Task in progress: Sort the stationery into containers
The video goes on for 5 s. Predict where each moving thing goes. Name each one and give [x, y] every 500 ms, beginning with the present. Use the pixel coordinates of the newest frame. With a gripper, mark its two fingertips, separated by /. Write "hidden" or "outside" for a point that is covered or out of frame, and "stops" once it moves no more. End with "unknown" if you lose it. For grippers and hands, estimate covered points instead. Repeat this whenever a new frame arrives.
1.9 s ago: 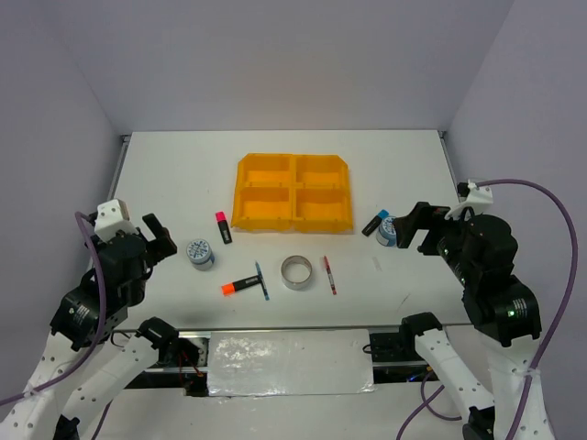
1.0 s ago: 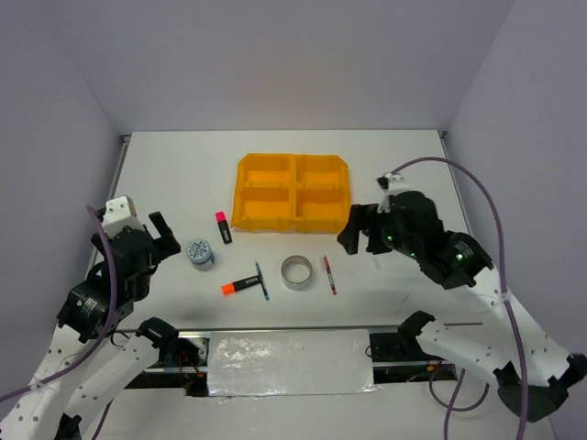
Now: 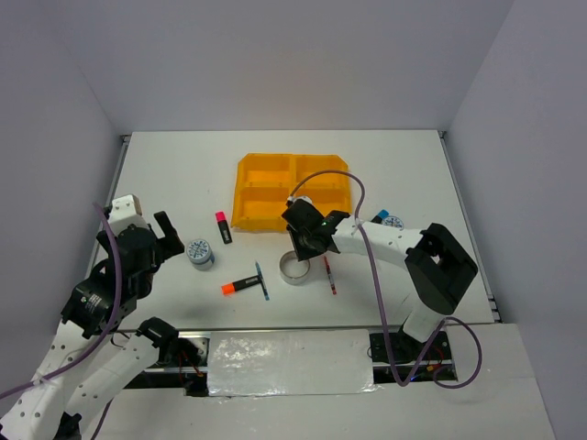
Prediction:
silver tape roll: [294, 268] [288, 260] [275, 224] [268, 199] [264, 180] [260, 169] stops
robot's right gripper: [300, 255]/[307, 253] [298, 258]/[305, 255] [296, 243]/[296, 243] [295, 142]/[295, 142] [289, 154]/[290, 154] [274, 157]/[297, 155] [290, 169]/[321, 163] [343, 229]/[374, 229] [376, 215]/[406, 223] [377, 217]/[406, 225] [382, 227]/[404, 234]

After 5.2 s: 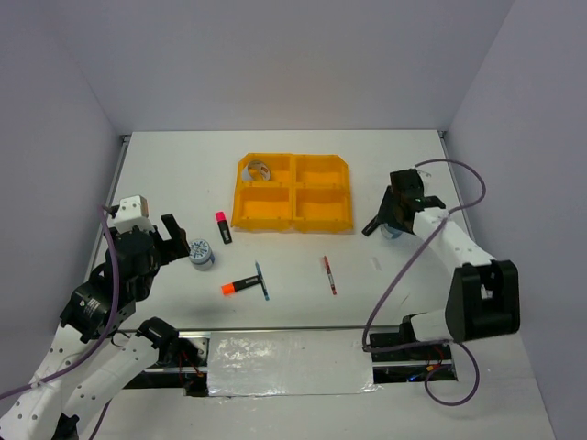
blue jar with patterned lid: [393, 225] [337, 162] [330, 169] [327, 171] hidden hidden [326, 171] stops
blue jar with patterned lid: [201, 254] [201, 254] [201, 254] [201, 254] [201, 254] [201, 254] [200, 253] [209, 231] [273, 162] [309, 157] [309, 165]
robot's left gripper: [148, 237]/[184, 229] [148, 237]/[184, 229] [149, 237]/[185, 229] [151, 237]/[187, 229] [161, 236]/[197, 227] [181, 246]/[212, 234] [185, 259]/[212, 248] [187, 243]/[212, 233] [261, 145]/[285, 143] [295, 156]/[315, 160] [293, 157]/[313, 161]
robot's right gripper: [385, 220]/[408, 228] [331, 156]/[353, 160] [324, 164]/[344, 166] [323, 167]/[347, 169] [320, 161]/[349, 162] [304, 200]/[334, 191] [305, 224]/[333, 216] [314, 222]/[343, 213] [344, 216]/[375, 212] [353, 227]/[383, 219] [351, 231]/[380, 220]

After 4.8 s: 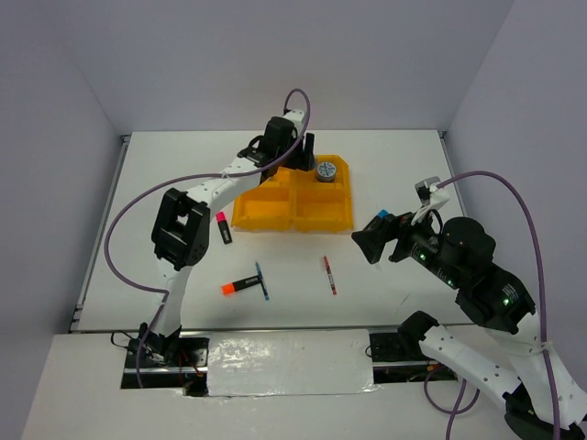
red pen: [329, 275] [329, 275] [329, 275] [329, 275] [329, 275] [329, 275] [330, 275] [329, 273] [334, 264] [359, 243] [373, 240]
robot's left gripper: [293, 155]/[313, 160] [291, 156]/[317, 162] [288, 116]/[319, 121] [232, 148]/[267, 146] [167, 221]/[204, 216] [182, 242]/[216, 239] [184, 241]/[217, 239] [184, 241]/[217, 238] [190, 241]/[223, 238] [267, 257]/[299, 250] [288, 264]/[309, 247]
robot's right gripper: [351, 230]/[380, 220] [351, 231]/[380, 220] [343, 231]/[373, 222] [337, 237]/[368, 233] [327, 268]/[346, 264] [327, 280]/[341, 277] [330, 283]/[338, 281] [331, 280]/[334, 280] [334, 273]/[337, 272] [357, 252]/[359, 251] [372, 252]/[375, 252]

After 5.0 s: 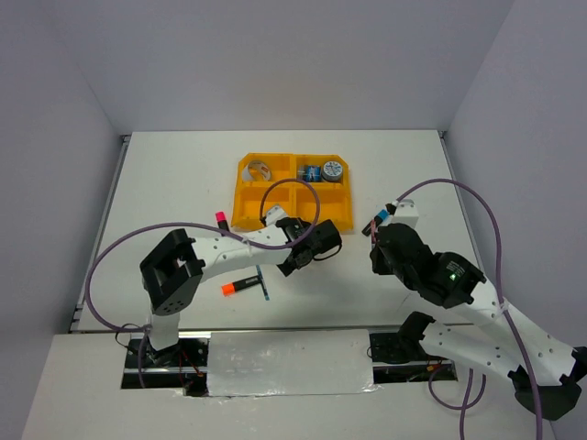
red pen: [373, 240] [373, 240] [374, 240] [375, 240] [363, 251] [338, 267] [323, 270] [313, 267] [311, 258] [316, 253] [316, 252]
clear pen cap: [308, 269] [308, 269] [308, 269] [306, 269] [306, 269] hidden [296, 202] [298, 191] [297, 193] [302, 195] [307, 195]
robot's left gripper: [288, 264]/[309, 247] [294, 272]/[307, 262] [299, 271]/[309, 262] [303, 269]/[306, 266] [299, 268]/[303, 265] [295, 242]/[300, 240] [292, 212]/[298, 211] [295, 190]/[300, 191] [297, 196]/[301, 198] [300, 195]/[304, 196] [307, 196]/[312, 198]
robot's right gripper: [372, 252]/[375, 252] [372, 253]/[375, 253] [373, 253]/[375, 253] [373, 253]/[375, 253] [367, 257]/[369, 257] [340, 277]/[342, 277] [322, 278]/[323, 277] [310, 279]/[311, 277] [311, 266]/[312, 264] stops

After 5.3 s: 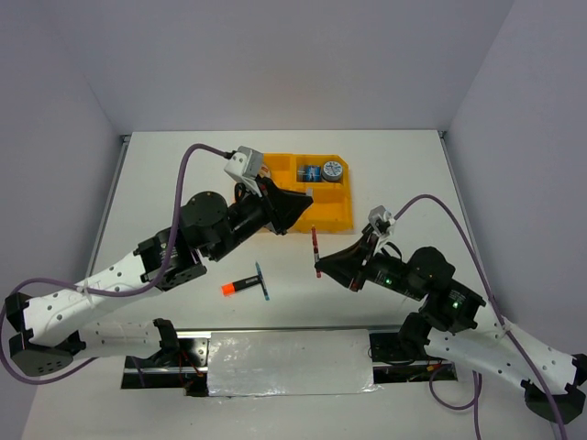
red pen: [316, 251] [315, 247] [314, 242] [314, 240] [314, 238] [312, 234] [310, 231] [308, 229] stops
clear pen cap: [309, 195] [310, 197] [312, 199] [312, 201] [312, 201] [310, 199] [309, 198] [306, 198] [301, 199] stops
robot's left gripper: [307, 196]/[311, 197] [308, 198]/[313, 199] [310, 200]/[314, 202] [309, 203]/[314, 205] [310, 202]/[314, 204] [309, 199]/[313, 201] [307, 199]/[312, 200] [304, 200]/[309, 201] [301, 202]/[306, 204] [299, 211]/[311, 217] [308, 216]/[312, 219]
robot's right gripper: [314, 261]/[315, 260] [312, 255]/[313, 253] [311, 251]/[312, 250] [311, 250]/[312, 248] [312, 247]/[313, 246] [309, 244]/[310, 242] [309, 241]/[311, 240] [308, 240]/[310, 238] [306, 242]/[308, 240] [307, 238]/[308, 236] [306, 236]/[307, 234]

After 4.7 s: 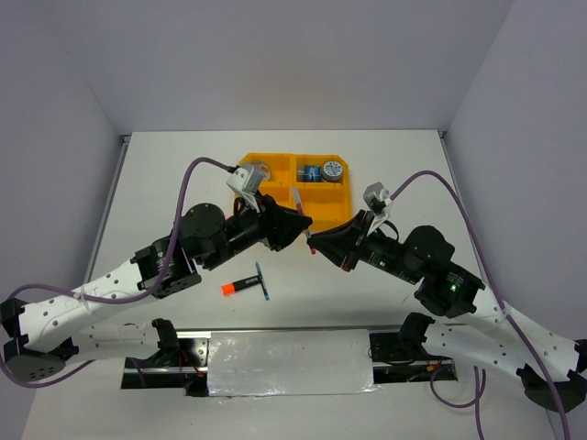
red pen: [305, 225] [305, 230] [309, 243] [314, 254] [315, 255] [313, 257] [312, 259] [306, 258] [303, 256] [302, 256] [307, 262]
clear pen cap: [295, 195] [300, 203] [309, 220] [319, 231] [318, 233] [318, 234] [319, 237] [316, 234] [311, 232] [307, 232] [311, 241]
robot's left gripper: [303, 213]/[311, 218] [309, 218]/[312, 220] [315, 241]/[317, 245] [321, 250]/[323, 255] [321, 251]/[323, 255] [318, 252]/[320, 256] [318, 254]/[320, 258] [314, 247]/[316, 250] [308, 253]/[309, 257] [308, 250]/[308, 254] [313, 258]/[314, 262]
robot's right gripper: [307, 237]/[308, 235] [305, 238]/[308, 234] [323, 240]/[333, 219] [307, 234]/[316, 216] [309, 228]/[310, 227] [309, 233]/[311, 229] [310, 237]/[313, 233] [309, 232]/[311, 229] [303, 237]/[306, 233] [296, 267]/[302, 254] [293, 264]/[300, 249]

